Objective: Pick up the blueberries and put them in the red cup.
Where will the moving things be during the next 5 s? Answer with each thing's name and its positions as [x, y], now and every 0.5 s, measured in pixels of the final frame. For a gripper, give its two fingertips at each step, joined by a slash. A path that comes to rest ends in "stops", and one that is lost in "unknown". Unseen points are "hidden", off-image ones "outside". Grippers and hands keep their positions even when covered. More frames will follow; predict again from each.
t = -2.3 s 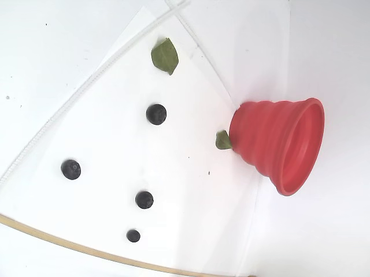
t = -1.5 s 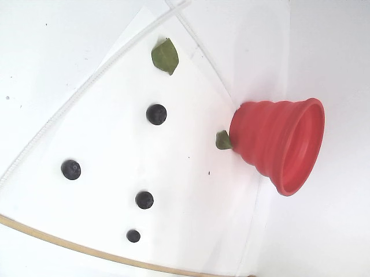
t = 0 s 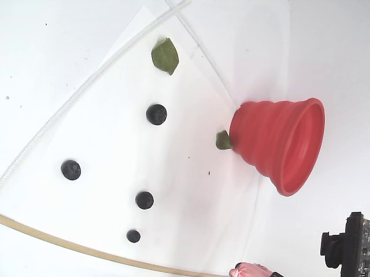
pink-tipped black gripper: [233, 272]/[249, 267] [212, 256]/[230, 253] [193, 256]/[216, 253] [179, 252]/[203, 249] [165, 246]/[191, 244] [152, 240]/[179, 238] [145, 228]/[173, 228] [139, 217]/[168, 218] [131, 211]/[161, 212] [130, 197]/[161, 199] [125, 197]/[156, 199]

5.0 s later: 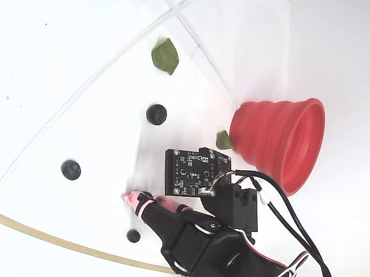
large blueberry: [145, 200] [145, 200] [145, 201] [151, 205] [170, 203] [192, 202] [216, 202] [241, 199] hidden hidden hidden
pink-tipped black gripper: [125, 197]/[156, 199] [125, 197]/[153, 199] [127, 198]/[153, 199] [133, 202]/[158, 203] [151, 202]/[177, 202] [174, 200]/[199, 200] [198, 200]/[222, 201] [225, 195]/[248, 197] [257, 187]/[277, 193] [289, 179]/[307, 188] [303, 171]/[318, 182]

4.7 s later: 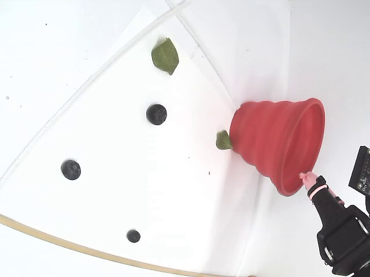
pink-tipped black gripper: [302, 176]/[319, 186] [303, 167]/[318, 180] [302, 160]/[316, 176] [298, 162]/[314, 177] [303, 169]/[316, 184] [302, 179]/[314, 192] [278, 201]/[291, 209] [250, 226]/[269, 231] [221, 247]/[245, 248] [200, 257]/[225, 255] [186, 255]/[212, 254]

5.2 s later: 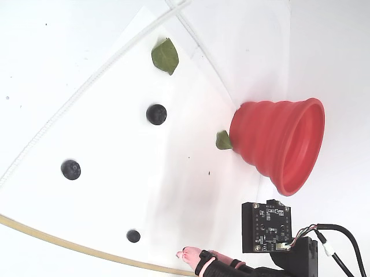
pink-tipped black gripper: [180, 254]/[206, 253] [160, 256]/[187, 254] [147, 254]/[174, 252] [137, 250]/[165, 249] [129, 245]/[157, 244] [123, 241]/[150, 240] [117, 237]/[145, 236] [116, 235]/[141, 235] [116, 235]/[140, 234] [119, 236]/[141, 234] [125, 238]/[146, 236]

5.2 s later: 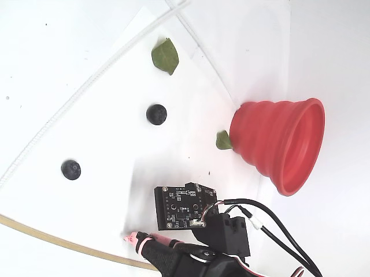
pink-tipped black gripper: [127, 238]/[149, 236] [146, 233]/[167, 231] [174, 220]/[195, 220] [209, 205]/[229, 207] [246, 189]/[264, 194] [274, 176]/[290, 184] [297, 164]/[310, 176] [301, 154]/[314, 167] [305, 150]/[317, 166] [287, 152]/[303, 165] [270, 155]/[288, 164]

